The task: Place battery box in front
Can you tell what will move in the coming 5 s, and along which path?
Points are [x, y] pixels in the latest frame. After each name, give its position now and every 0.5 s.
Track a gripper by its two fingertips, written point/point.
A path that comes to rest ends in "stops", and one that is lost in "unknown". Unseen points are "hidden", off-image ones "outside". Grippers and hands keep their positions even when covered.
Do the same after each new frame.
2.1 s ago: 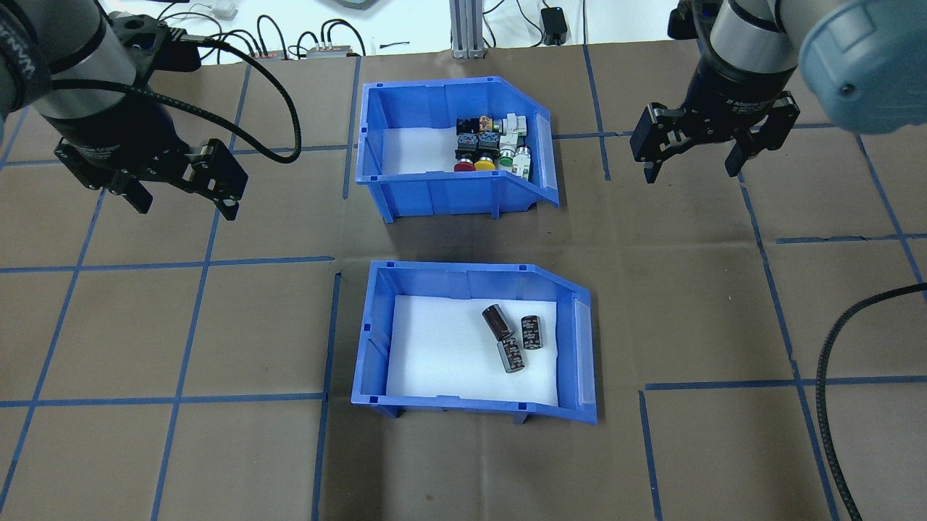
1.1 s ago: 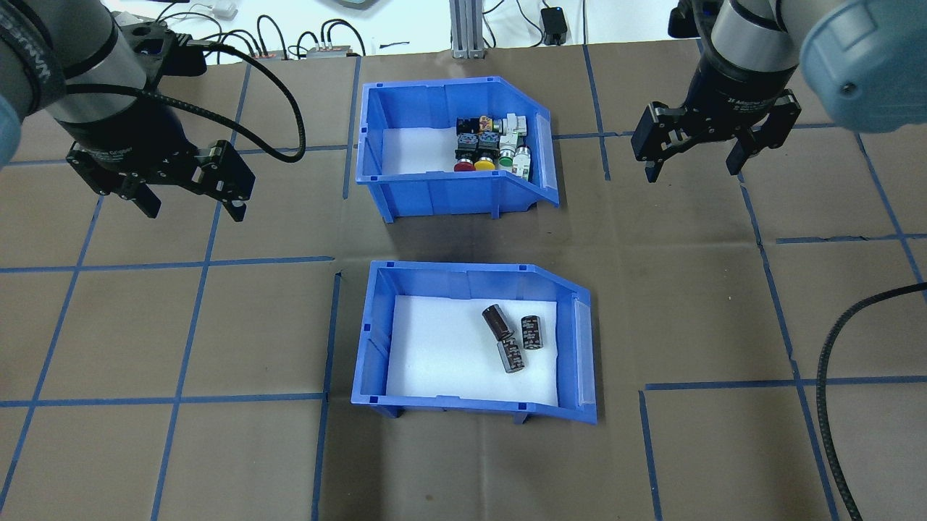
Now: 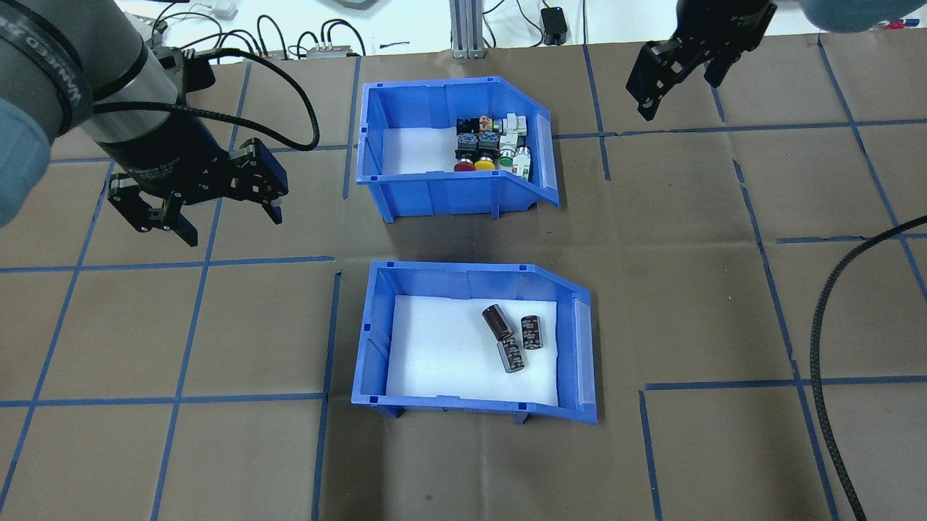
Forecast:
blue bin with black batteries: [474, 340] [474, 340] [474, 340] [474, 340] [474, 340] [474, 340] [475, 339] [445, 324] [369, 286] [337, 220] [354, 143]
blue bin with push buttons: [456, 148] [456, 148] [456, 148] [456, 148] [456, 148] [456, 147] [459, 138] [533, 100] [641, 86] [721, 109] [772, 146]
robot's left gripper: [198, 240]/[276, 219] [260, 343]/[317, 281] [342, 438]/[367, 362] [392, 460]/[403, 387] [411, 443]/[419, 376] [445, 418]/[448, 396] [460, 405]/[460, 405] [435, 395]/[435, 395] [338, 355]/[338, 355] [289, 275]/[289, 275] [328, 187]/[328, 187]
robot's right gripper: [645, 114]/[707, 84] [566, 127]/[607, 84] [471, 151]/[489, 101] [429, 190]/[433, 142] [433, 212]/[433, 173] [441, 190]/[441, 187] [448, 167]/[448, 166] [520, 128]/[520, 126] [640, 104]/[640, 103] [741, 138]/[740, 136] [789, 178]/[789, 176]

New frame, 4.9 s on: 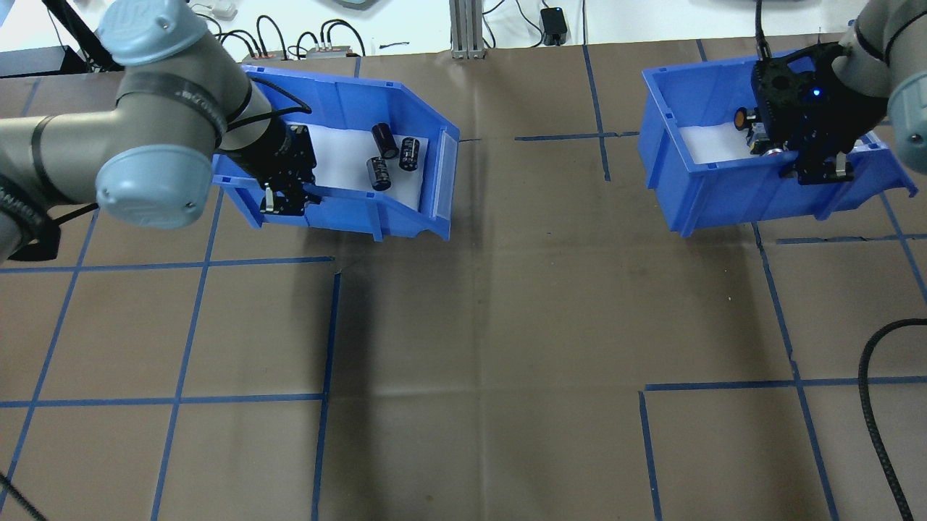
blue bin with black batteries: [339, 153] [413, 109] [473, 105] [470, 130] stops
blue bin with push buttons: [769, 143] [780, 164] [766, 209] [747, 265] [690, 289] [627, 312] [576, 318] [543, 323] [534, 330] stops
robot's left gripper: [315, 201]/[315, 201] [394, 145]/[394, 145] [457, 149]/[457, 123] [458, 151]/[460, 104] [374, 131]/[395, 80] [226, 121]/[289, 84] [177, 132]/[257, 120] [178, 185]/[258, 181] [171, 194]/[252, 195] [167, 200]/[249, 202] [167, 201]/[249, 203]
robot's right gripper: [783, 173]/[783, 171] [795, 196]/[794, 194] [784, 247]/[783, 245] [762, 315]/[761, 312] [700, 345]/[699, 342] [632, 370]/[631, 366] [569, 377]/[569, 373] [526, 384]/[526, 380] [523, 424]/[524, 356] [524, 423]/[525, 355] [523, 386]/[530, 315]

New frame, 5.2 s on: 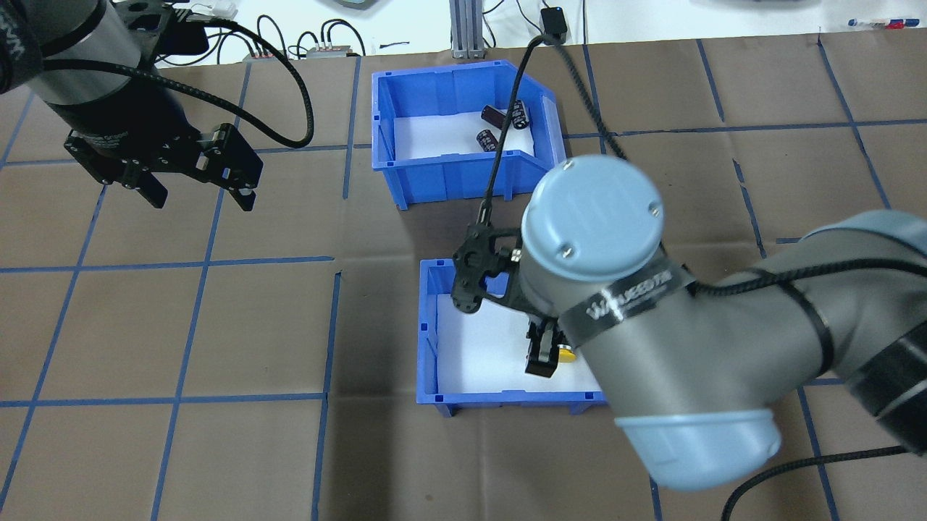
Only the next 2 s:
robot's right gripper: [539, 350]/[553, 279] [629, 227]/[678, 177] [660, 142]/[736, 128] [649, 157]/[728, 158] [642, 166]/[720, 167]

